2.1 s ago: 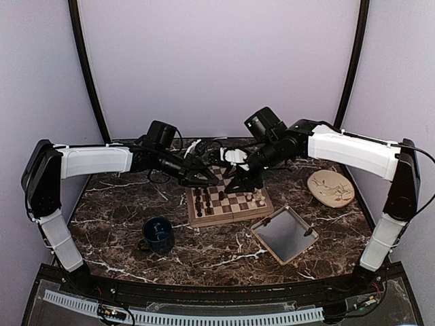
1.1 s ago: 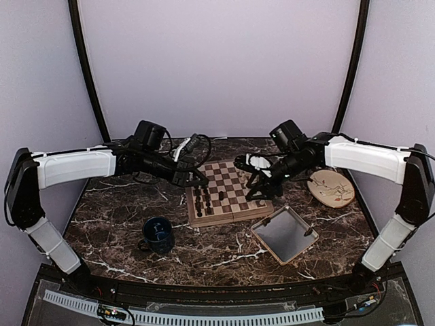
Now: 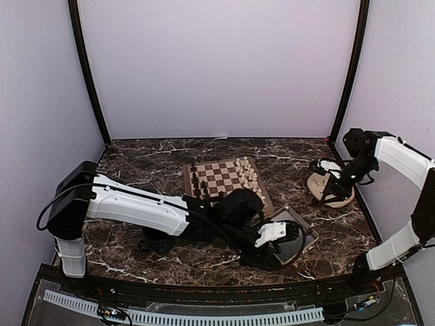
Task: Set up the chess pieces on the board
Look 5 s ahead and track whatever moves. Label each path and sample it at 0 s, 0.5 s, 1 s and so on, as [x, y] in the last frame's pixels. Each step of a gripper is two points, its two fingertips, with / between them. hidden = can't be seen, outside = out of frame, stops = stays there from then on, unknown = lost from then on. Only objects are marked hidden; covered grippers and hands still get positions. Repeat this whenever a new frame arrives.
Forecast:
robot's left gripper: [279, 253]/[278, 265] [307, 272]/[306, 291] [319, 281]/[320, 300] [320, 282]/[321, 298] [306, 279]/[307, 288] [299, 271]/[300, 287] [309, 274]/[310, 288] [311, 278]/[311, 287] [312, 279]/[312, 289] [313, 282]/[313, 287] [300, 255]/[301, 260]
robot's right gripper: [322, 202]/[324, 194] [324, 191]/[328, 184] [322, 189]/[327, 182] [322, 190]/[326, 183] [322, 189]/[326, 182] [319, 187]/[323, 181] [319, 187]/[323, 181] [319, 191]/[323, 185] [318, 191]/[322, 186] [318, 190]/[321, 185] [312, 173]/[315, 169]

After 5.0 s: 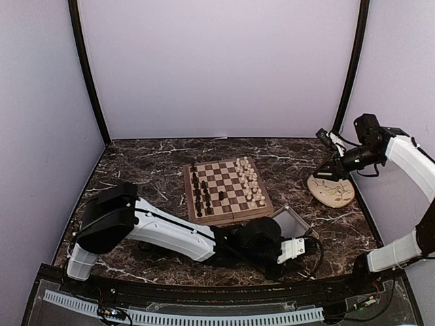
dark chess pawn: hidden hidden hidden hidden hidden [264, 170] [252, 171] [230, 173] [209, 174] [204, 178] [202, 178]
robot's left gripper: [301, 261]/[301, 266] [266, 194]/[269, 198] [262, 185]/[266, 189] [262, 183]/[266, 188] [262, 183]/[266, 187] [257, 178]/[266, 189] [192, 139]/[204, 147] [144, 141]/[156, 145] stops
robot's right gripper: [313, 175]/[317, 170] [283, 164]/[283, 163] [269, 181]/[268, 183] [268, 185]/[267, 187] [267, 185]/[266, 187] [265, 179]/[265, 180] [244, 159]/[245, 158] [214, 168]/[215, 167] [209, 174]/[210, 172] [204, 177]/[205, 175] [202, 179]/[205, 174]

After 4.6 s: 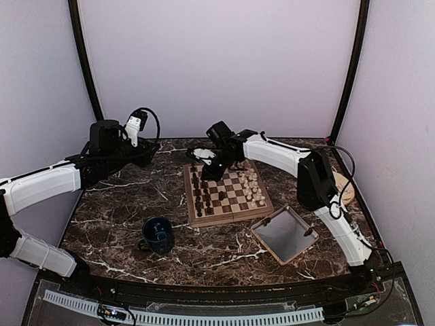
robot's left gripper: [147, 141]/[158, 145] [147, 141]/[159, 145] [149, 142]/[160, 146] [180, 143]/[188, 150] [240, 207]/[245, 217] [244, 211]/[251, 220] [236, 206]/[243, 214] [230, 212]/[238, 220] [229, 212]/[236, 219] [226, 213]/[234, 220] [219, 200]/[227, 207]
robot's right gripper: [203, 179]/[205, 176] [201, 179]/[204, 174] [204, 177]/[208, 170] [246, 152]/[250, 145] [301, 197]/[303, 188] [317, 225]/[316, 217] [309, 235]/[306, 226] [309, 236]/[306, 229] [308, 237]/[306, 231] [310, 233]/[308, 228] [277, 214]/[276, 212]

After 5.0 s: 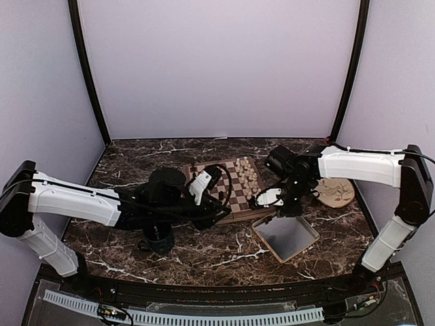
robot's left gripper: [221, 203]/[229, 210] [188, 170]/[199, 176] [179, 173]/[191, 179] [177, 177]/[188, 183] [191, 190]/[202, 198] [255, 209]/[261, 215] [269, 228]/[274, 233] [272, 219]/[279, 227] [270, 220]/[277, 227] [270, 217]/[277, 224] [268, 215]/[274, 223]
robot's right gripper: [280, 216]/[279, 213] [233, 198]/[234, 196] [223, 206]/[225, 203] [225, 205]/[228, 200] [261, 207]/[262, 201] [297, 193]/[300, 188] [303, 195]/[307, 191] stops

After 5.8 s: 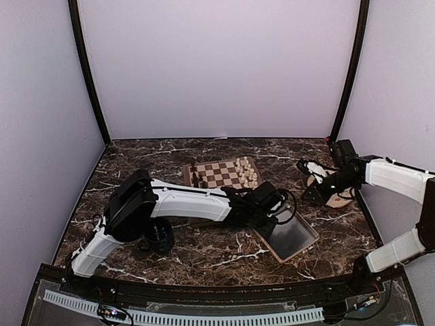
dark chess pawn: hidden hidden hidden hidden hidden hidden [275, 213] [261, 202] [243, 188] [226, 176] [218, 182]
robot's left gripper: [265, 219]/[272, 225] [264, 217]/[272, 222] [266, 216]/[271, 219] [257, 222]/[260, 225] [265, 213]/[268, 216] [270, 211]/[272, 215] [270, 211]/[273, 215] [267, 207]/[273, 215] [229, 181]/[238, 191] [173, 163]/[184, 167] [166, 174]/[178, 178]
robot's right gripper: [302, 198]/[306, 194] [302, 199]/[305, 195] [302, 199]/[305, 196] [302, 191]/[307, 186] [286, 194]/[288, 193] [275, 206]/[276, 207] [273, 210]/[273, 211] [271, 205]/[271, 206] [257, 170]/[258, 169] [225, 176]/[227, 174] [215, 184]/[217, 180]

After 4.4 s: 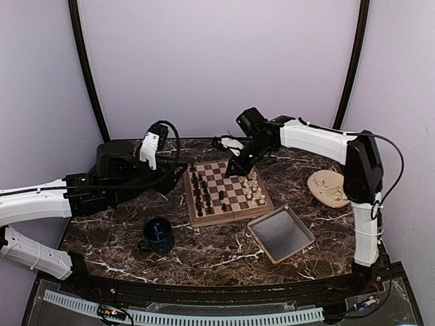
dark chess pawn: [227, 175] [219, 181] [216, 183] [216, 183] [216, 183] [216, 183] [217, 183] [217, 183] hidden hidden hidden
robot's left gripper: [175, 160]/[187, 165] [166, 173]/[178, 178] [176, 168]/[188, 172] [212, 173]/[220, 177] [217, 178]/[225, 183] [216, 179]/[222, 184] [218, 176]/[224, 180] [214, 174]/[221, 179] [215, 181]/[220, 184] [219, 172]/[221, 174] [202, 166]/[204, 167]
robot's right gripper: [228, 173]/[229, 172] [216, 183]/[217, 181] [215, 178]/[219, 173] [273, 171]/[277, 165] [296, 183]/[302, 176] [295, 184]/[301, 176] [294, 186]/[300, 179] [293, 188]/[298, 181] stops

